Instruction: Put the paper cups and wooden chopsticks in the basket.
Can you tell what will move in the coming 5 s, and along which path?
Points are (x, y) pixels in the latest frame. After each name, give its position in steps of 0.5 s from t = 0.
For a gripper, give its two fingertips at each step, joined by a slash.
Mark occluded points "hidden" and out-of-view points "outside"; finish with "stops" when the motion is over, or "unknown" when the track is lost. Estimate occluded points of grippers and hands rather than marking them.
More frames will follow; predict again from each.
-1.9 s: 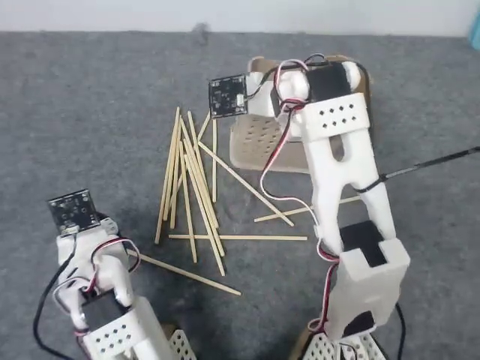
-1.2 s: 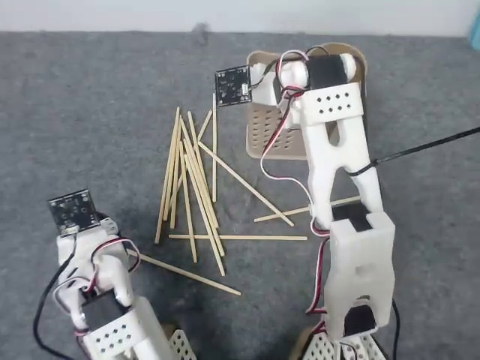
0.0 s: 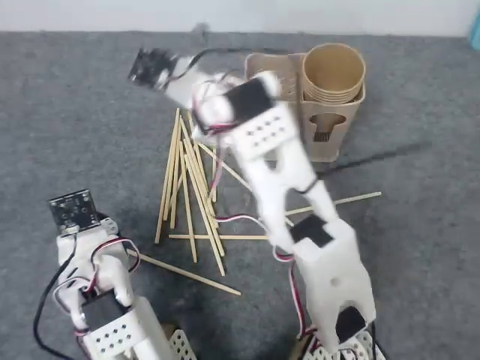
wooden chopstick: (215, 148) (215, 148) (215, 148) (215, 148) hidden hidden hidden hidden hidden (279, 38) (283, 53)
wooden chopstick: (246, 184) (246, 184) (246, 183) (237, 173) (218, 154) stops
right gripper: (208, 125)/(219, 110) (200, 151)/(212, 135) (206, 152)/(216, 138) (209, 148)/(217, 137) (208, 134)/(213, 128) (209, 112)/(214, 107) (210, 91)/(215, 86) (219, 67)/(225, 62) (233, 21)/(240, 17) (264, 12)/(271, 10) (280, 19)/(287, 18)

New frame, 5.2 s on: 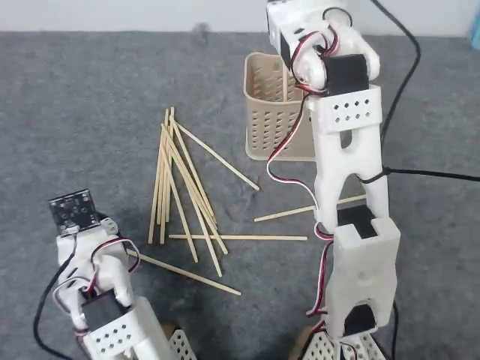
wooden chopstick: (285, 64) (263, 84) stops
right gripper: (282, 26)/(290, 25) (295, 40)/(311, 37) (315, 85)/(332, 82) (295, 146)/(308, 138) (265, 211)/(274, 197) (255, 227)/(262, 212) (255, 223)/(261, 209) (250, 216)/(257, 201) (243, 213)/(251, 198) (249, 213)/(255, 199) (255, 217)/(258, 207)

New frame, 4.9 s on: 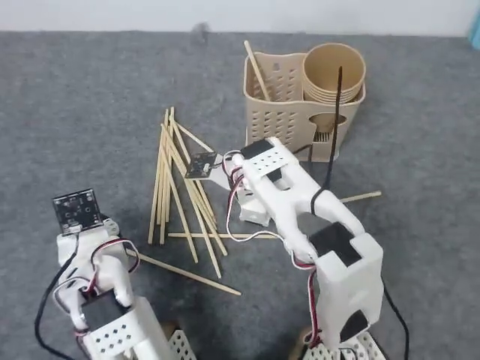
wooden chopstick: (263, 84) (263, 84) (263, 84) (263, 84) (263, 84) (263, 84) (263, 84) (263, 84) (263, 84) (263, 79) (265, 74)
wooden chopstick: (318, 205) (300, 231) hidden hidden hidden hidden (259, 85) (259, 85) (259, 85) (259, 79) (261, 74)
right gripper: (255, 218)/(258, 208) (254, 211)/(257, 205) (246, 169)/(252, 164) (259, 56)/(267, 51) (293, 0)/(300, 0) (285, 51)/(292, 49) (276, 69)/(291, 64) (236, 112)/(250, 104) (187, 162)/(200, 150) (187, 142)/(200, 131) (189, 140)/(197, 131)

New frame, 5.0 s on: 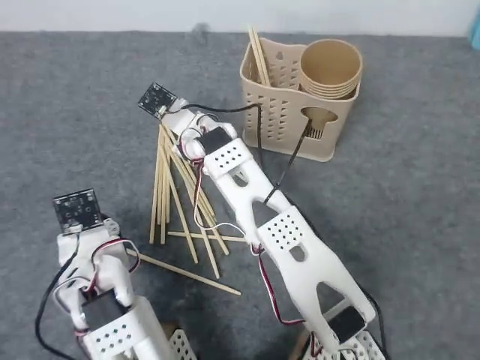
wooden chopstick: (211, 154) hidden (177, 129) (186, 135) (202, 144) (227, 154) (247, 148) hidden hidden hidden (270, 49)
right gripper: (189, 140)/(197, 131) (192, 139)/(197, 133) (170, 124)/(175, 119) (170, 124)/(175, 118) (184, 132)/(190, 127) (214, 146)/(221, 141) (238, 140)/(246, 135) (252, 88)/(260, 85) (258, 39)/(265, 38) (260, 0)/(267, 0) (264, 13)/(270, 11)

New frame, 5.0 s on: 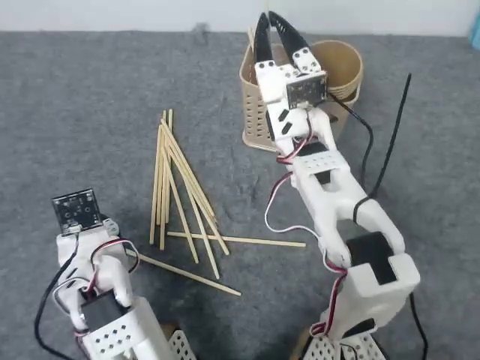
wooden chopstick: (270, 49) (266, 69) stops
wooden chopstick: (198, 198) (198, 198) (198, 198) (198, 198) (198, 198) (198, 198) (198, 198) (198, 198) (196, 198) (175, 209) (176, 208)
left gripper: (101, 223)/(110, 223) (101, 223)/(110, 223) (103, 223)/(112, 222) (103, 220)/(112, 219) (93, 200)/(105, 198) (125, 165)/(140, 164) (149, 160)/(165, 158) (149, 157)/(166, 153) (153, 153)/(166, 150) (161, 150)/(167, 149) (163, 147)/(169, 146)
right gripper: (264, 13)/(270, 11) (293, 1)/(305, 0) (314, 100)/(329, 101) (331, 187)/(348, 189) (320, 214)/(333, 215) (317, 219)/(329, 220) (314, 223)/(326, 223) stops

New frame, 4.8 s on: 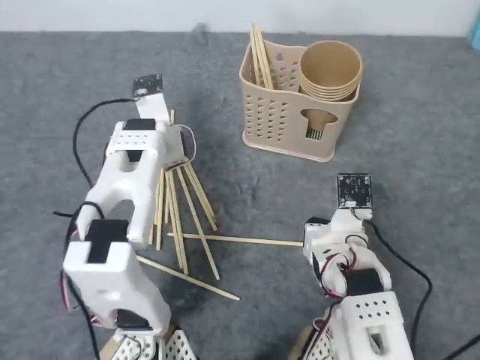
wooden chopstick: (176, 211) (176, 202) (177, 196) (178, 189) stops
left gripper: (163, 150)/(169, 149) (162, 142)/(169, 141) (161, 140)/(171, 139) (161, 139)/(173, 138) (161, 141)/(174, 139) (159, 143)/(173, 142) (160, 143)/(174, 141) (166, 144)/(176, 143) (169, 143)/(178, 142) (169, 139)/(178, 138) (167, 135)/(177, 134)

